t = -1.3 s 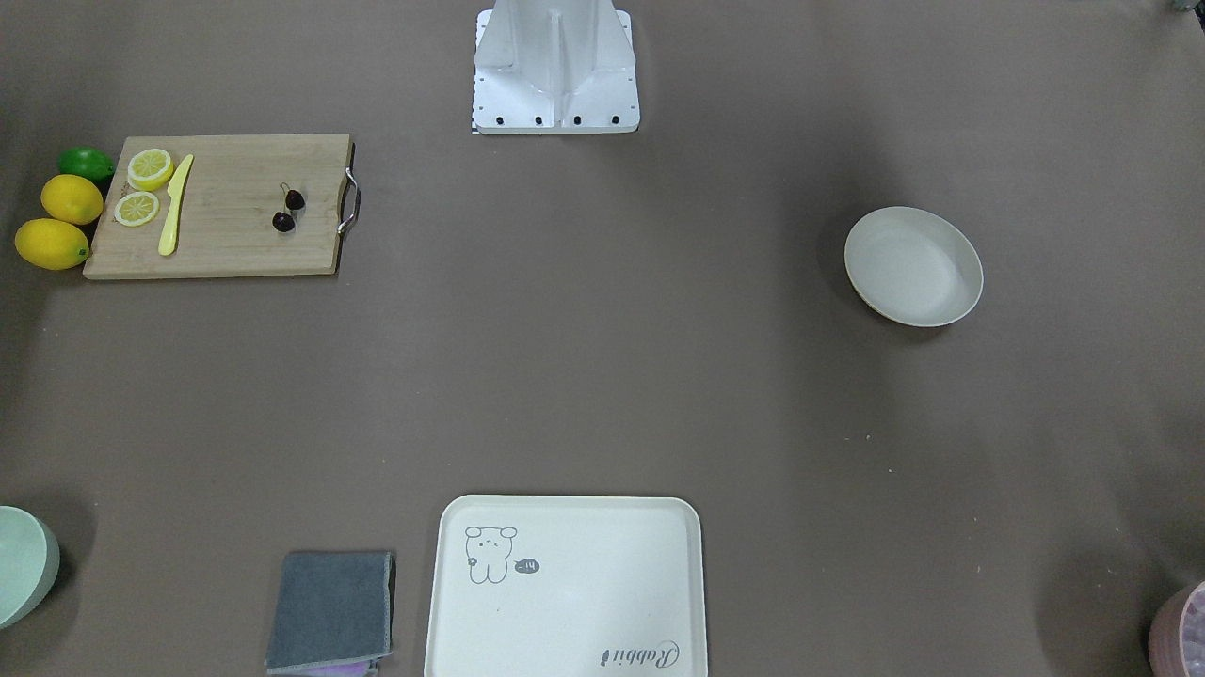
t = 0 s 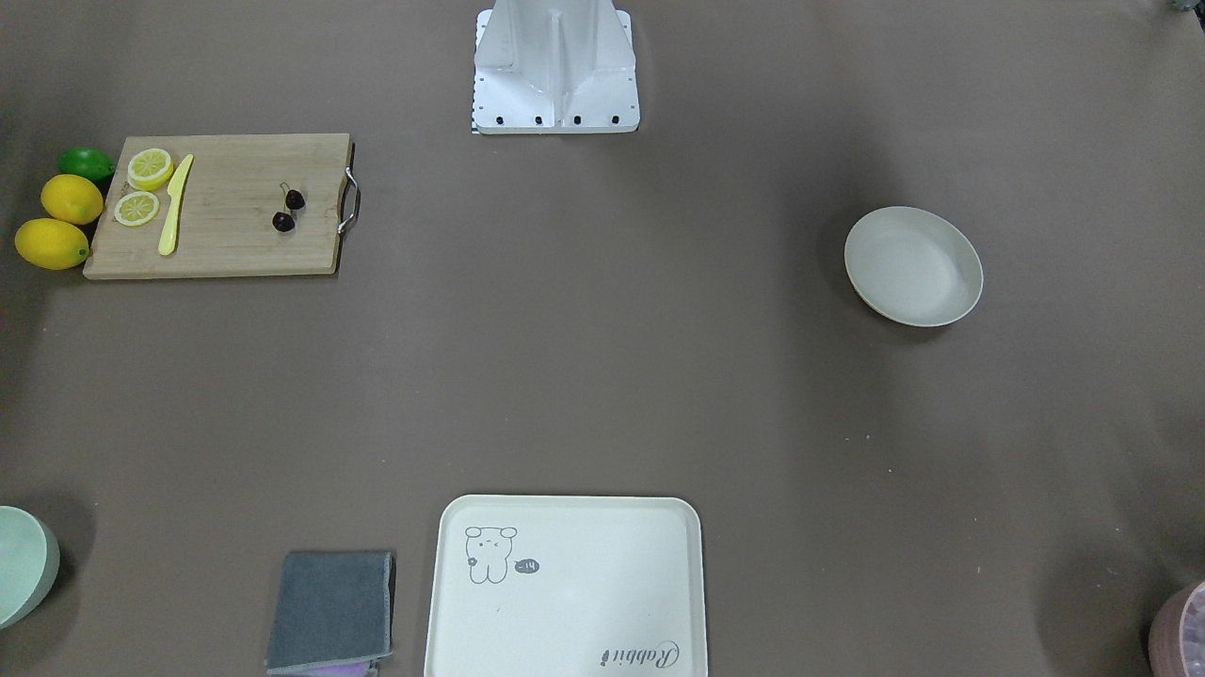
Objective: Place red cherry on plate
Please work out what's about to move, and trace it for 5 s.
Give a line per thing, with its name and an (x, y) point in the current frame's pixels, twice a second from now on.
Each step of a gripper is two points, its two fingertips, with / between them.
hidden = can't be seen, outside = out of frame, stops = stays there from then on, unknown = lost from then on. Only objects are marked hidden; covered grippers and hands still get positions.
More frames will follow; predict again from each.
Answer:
robot's left gripper: outside outside outside outside outside outside outside outside outside (1170, 267)/(1105, 251) (1063, 276)/(1007, 251)

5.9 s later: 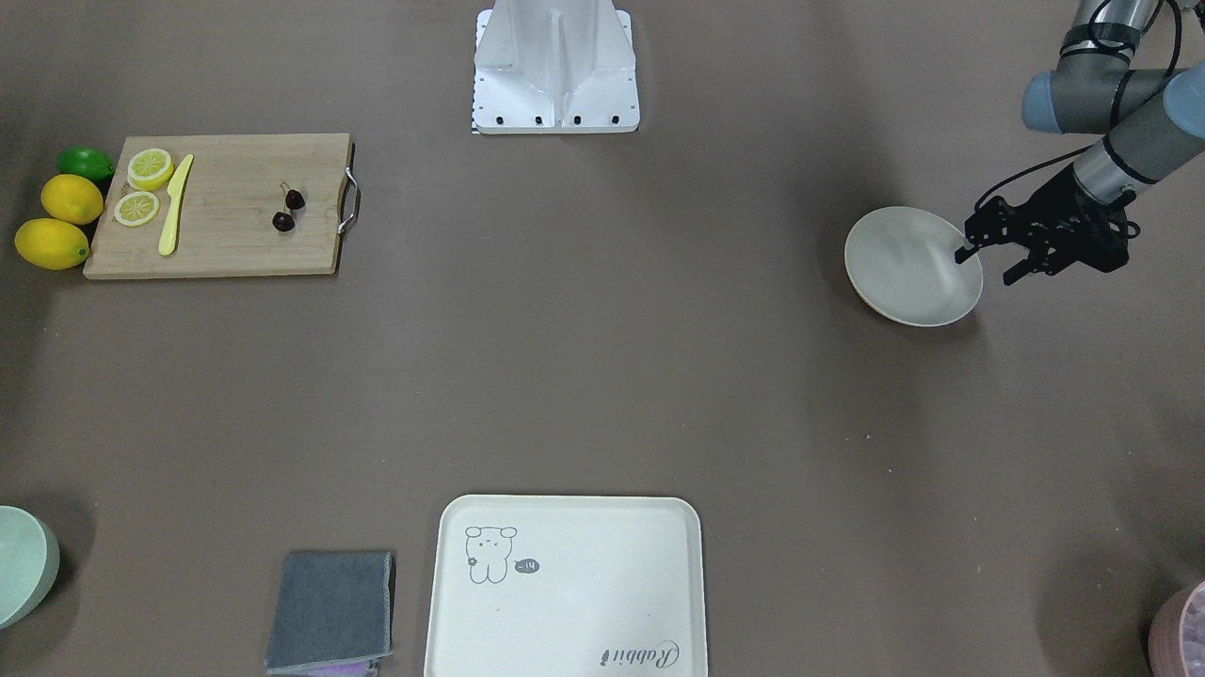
round cream plate: (913, 267) (913, 267) (911, 272) (908, 277) (870, 294) (773, 320) (677, 305) (581, 290) (557, 291) stops
robot's left gripper: (998, 283)/(954, 263) (985, 296)/(943, 277) (961, 292)/(951, 288) (964, 289)/(961, 288) (954, 309)/(952, 308) (817, 332)/(815, 331) (668, 291)/(665, 291) (627, 280)/(624, 280) (629, 285)/(625, 285) (671, 292)/(620, 287) (754, 331)/(690, 325)

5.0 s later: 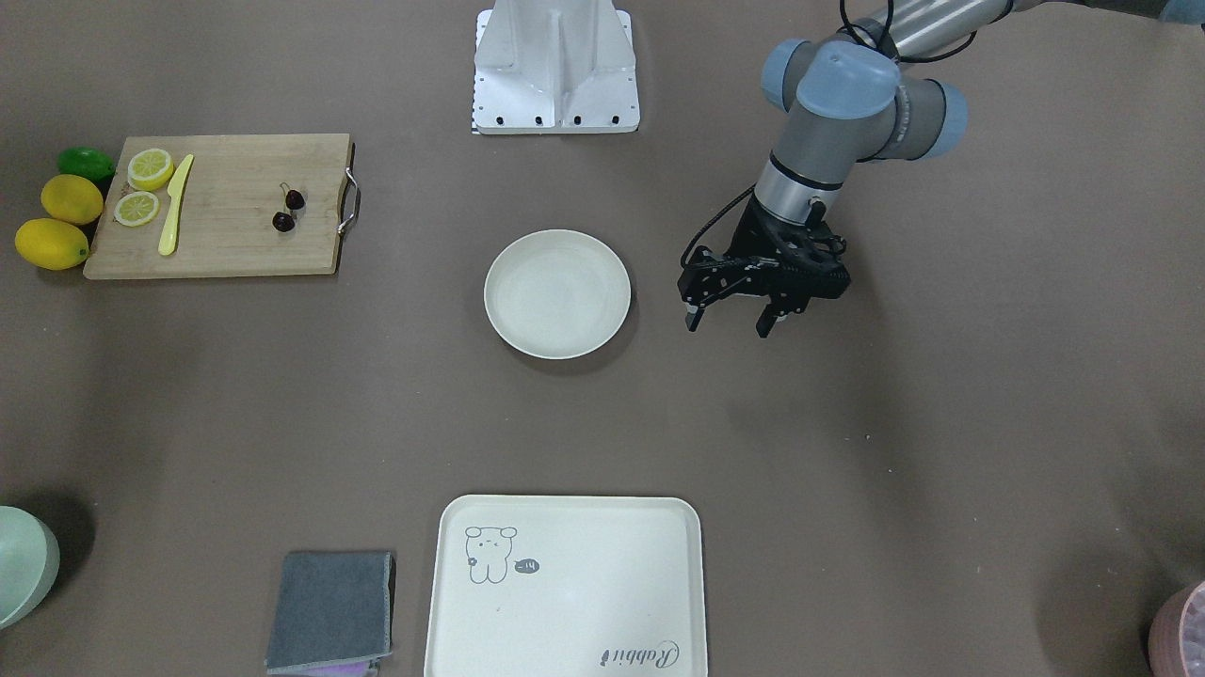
pair of dark red cherries: (288, 209) (288, 209) (288, 209) (288, 209) (288, 209) (288, 209) (287, 209) (279, 214) (315, 229) (414, 249) (513, 269)
robot's left gripper: (761, 334)/(696, 327) (837, 356)/(769, 350) (863, 357)/(794, 350) (872, 359)/(803, 352) (883, 359)/(815, 354) stops
robot's right gripper: outside (127, 247)/(61, 245) (250, 213)/(187, 207) (306, 203)/(245, 196) (321, 211)/(264, 204) (314, 210)/(268, 205) (302, 205)/(273, 201) (283, 207)/(277, 207) (309, 220)/(302, 219) (453, 259)/(448, 259) (545, 270)/(540, 270)

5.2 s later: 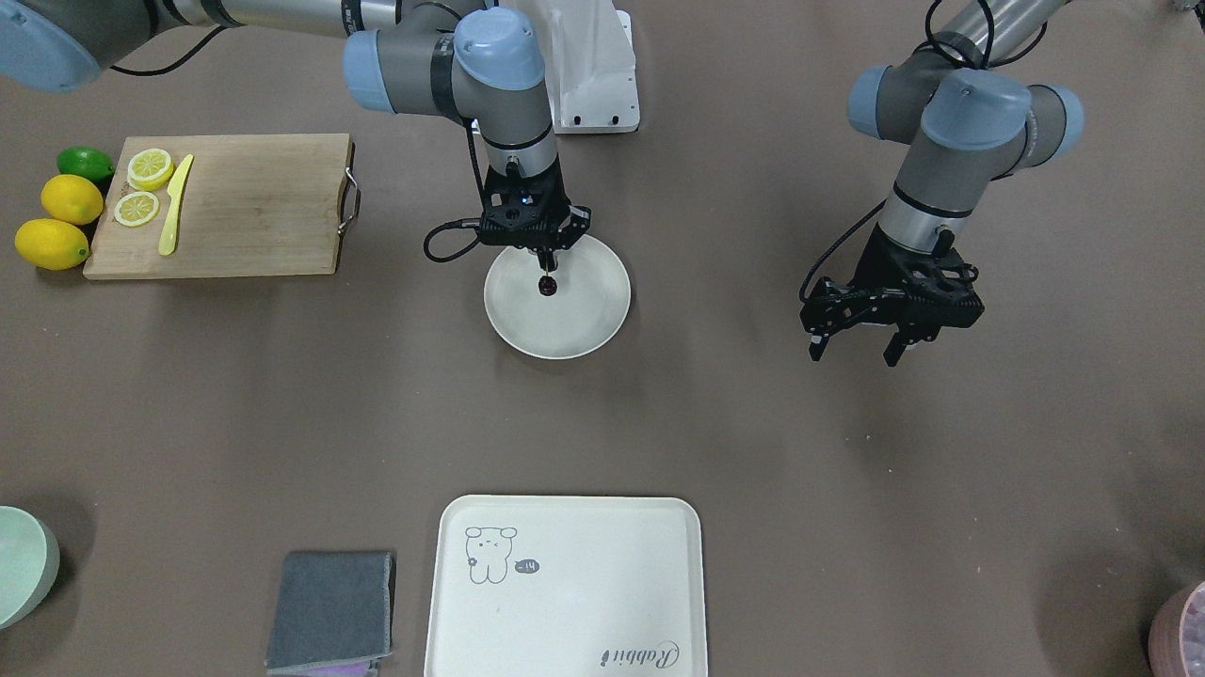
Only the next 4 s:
robot's left gripper: (885, 362)/(816, 356) (886, 362)/(817, 356) (900, 364)/(831, 357) (993, 346)/(919, 332) outside/(1145, 303) outside stops
robot's right gripper: (551, 267)/(546, 267) (562, 272)/(555, 272) (585, 261)/(533, 262) (466, 288)/(389, 283) (106, 319)/(10, 324) outside outside outside outside

